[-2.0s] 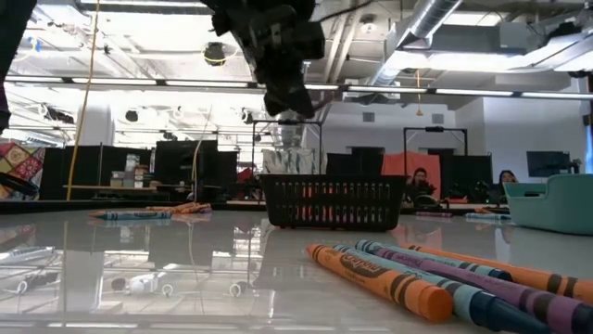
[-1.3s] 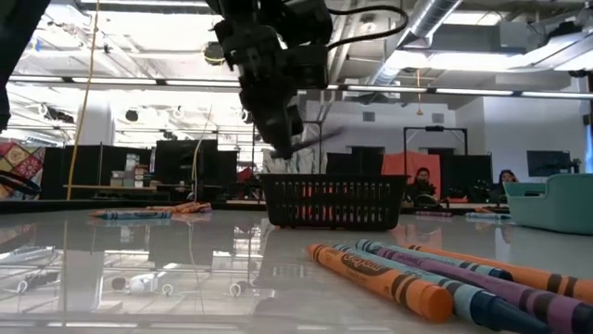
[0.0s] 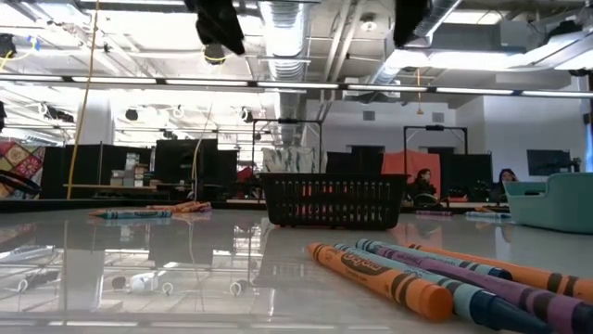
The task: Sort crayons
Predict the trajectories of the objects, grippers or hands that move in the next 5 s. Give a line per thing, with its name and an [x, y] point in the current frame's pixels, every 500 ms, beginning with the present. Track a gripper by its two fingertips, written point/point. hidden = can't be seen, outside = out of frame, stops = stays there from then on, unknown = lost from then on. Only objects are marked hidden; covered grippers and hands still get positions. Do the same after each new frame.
purple crayon: [434, 213] [434, 213] [434, 213] [434, 213] [436, 213] [435, 212] [432, 212] [428, 212] [408, 156] [361, 99] [337, 128]
robot's left gripper: [244, 53]/[243, 43] [216, 53]/[214, 41] [218, 51]/[218, 40] [229, 47]/[230, 35] [225, 47]/[226, 34] [227, 50]/[228, 38] [227, 50]/[228, 39] [229, 53]/[229, 42] [216, 60]/[215, 51] [208, 68]/[207, 61] [208, 70]/[207, 63]
robot's right gripper: [398, 43]/[399, 49] [407, 129]/[412, 131] [432, 178]/[439, 180] [429, 200]/[438, 202] [424, 190]/[432, 191] [440, 211]/[445, 212] [437, 217]/[441, 218] [434, 216]/[434, 216] [414, 157]/[414, 157] [364, 92]/[364, 92] [340, 135]/[340, 135]

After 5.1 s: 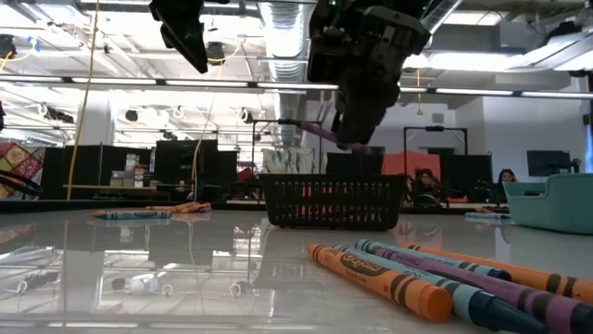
robot's left gripper: [207, 70]/[206, 63] [208, 70]/[207, 63] [209, 72]/[208, 66] [180, 142]/[183, 139] [118, 175]/[118, 172] [116, 196]/[114, 197] [128, 198]/[126, 199] [116, 204]/[115, 206] [121, 205]/[120, 207] [121, 205]/[120, 207] [99, 222]/[99, 222]
robot's right gripper: [341, 140]/[341, 140] [337, 145]/[337, 147] [336, 144]/[334, 152] [337, 106]/[335, 115] [344, 59]/[341, 68] stops

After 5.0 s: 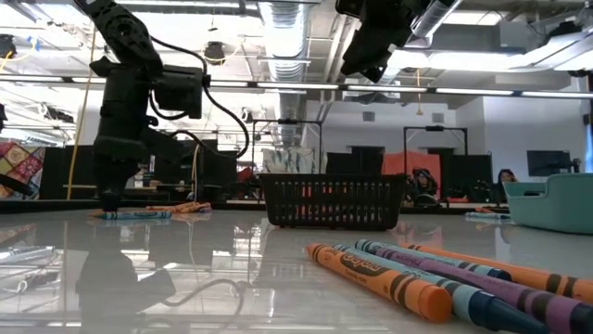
orange crayon: [122, 213] [145, 205] [206, 160] [289, 86] [309, 133] hidden hidden hidden hidden hidden hidden
robot's left gripper: [99, 222]/[99, 222] [125, 208]/[125, 208] [190, 164]/[190, 164] [281, 97]/[281, 97] [300, 143]/[300, 143] [301, 181]/[302, 181] [297, 184]/[299, 183] [306, 160]/[308, 157] [311, 105]/[312, 100] [298, 89]/[296, 83] [289, 89]/[287, 83]
robot's right gripper: [346, 59]/[343, 69] [346, 60]/[343, 69] [353, 65]/[350, 74] [323, 56]/[324, 66] [356, 37]/[356, 47] [421, 22]/[418, 34] [460, 14]/[453, 27] [584, 36]/[556, 48] outside outside outside

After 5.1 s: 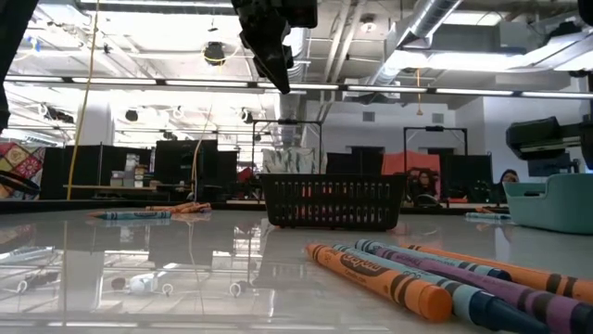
orange crayon: hidden [550, 249] [498, 240] [452, 232] [427, 227] stops
orange crayon: hidden hidden hidden [571, 140] [378, 64] [323, 107] [305, 149] [308, 167] hidden hidden hidden
robot's left gripper: [288, 90]/[286, 83] [287, 90]/[285, 84] [281, 92]/[279, 86] [282, 79]/[280, 73] [265, 28]/[262, 19] [250, 9]/[249, 2] [208, 37]/[209, 30] [191, 41]/[193, 33] stops
robot's right gripper: outside outside outside [586, 151]/[586, 151] [396, 80]/[396, 80] [329, 110]/[329, 110] [315, 151]/[315, 151] [324, 171]/[324, 171] [323, 168]/[325, 170] [331, 135]/[331, 139] [365, 65]/[357, 74]

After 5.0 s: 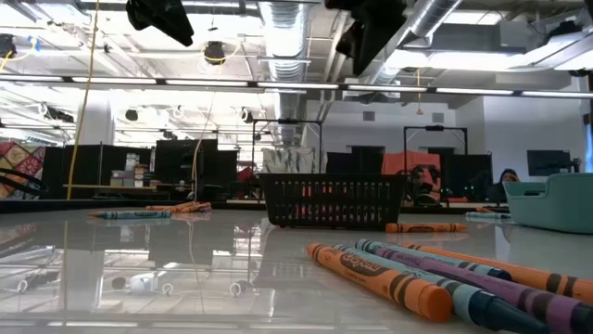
orange crayon: [427, 227] [427, 227] [427, 227] [427, 227] [425, 227] [423, 227] [425, 228] [448, 230] [474, 142] [334, 69] [302, 143]
robot's left gripper: [194, 42]/[194, 35] [196, 45]/[196, 39] [199, 67]/[198, 63] [199, 69]/[199, 65] [198, 69]/[198, 63] [200, 72]/[200, 67] [198, 73]/[198, 67] [199, 73]/[199, 68] [201, 76]/[201, 71] [203, 78]/[203, 74] [206, 78]/[207, 74]
robot's right gripper: [365, 65]/[357, 74] [435, 74]/[418, 84] [472, 132]/[450, 138] [461, 191]/[439, 191] [454, 235]/[435, 233] [436, 202]/[421, 200] [440, 243]/[429, 241] [470, 248]/[469, 248] [490, 147]/[490, 147] [343, 75]/[343, 75] [308, 142]/[308, 142]

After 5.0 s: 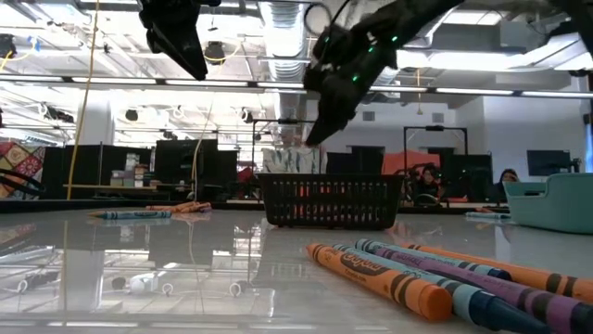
robot's left gripper: [206, 78]/[207, 74] [203, 79]/[205, 75] [203, 79]/[205, 75] [179, 90]/[180, 88] [121, 136]/[121, 135] [84, 152]/[85, 152] [57, 163]/[56, 162] [44, 175]/[43, 175] [52, 191]/[50, 192] [58, 211]/[56, 212] [83, 206]/[80, 209]
robot's right gripper: [308, 142]/[308, 142] [303, 165]/[303, 165] [311, 176]/[312, 176] [311, 172]/[314, 173] [322, 106]/[323, 109] [356, 43]/[355, 50] [400, 6]/[396, 17] outside outside outside outside

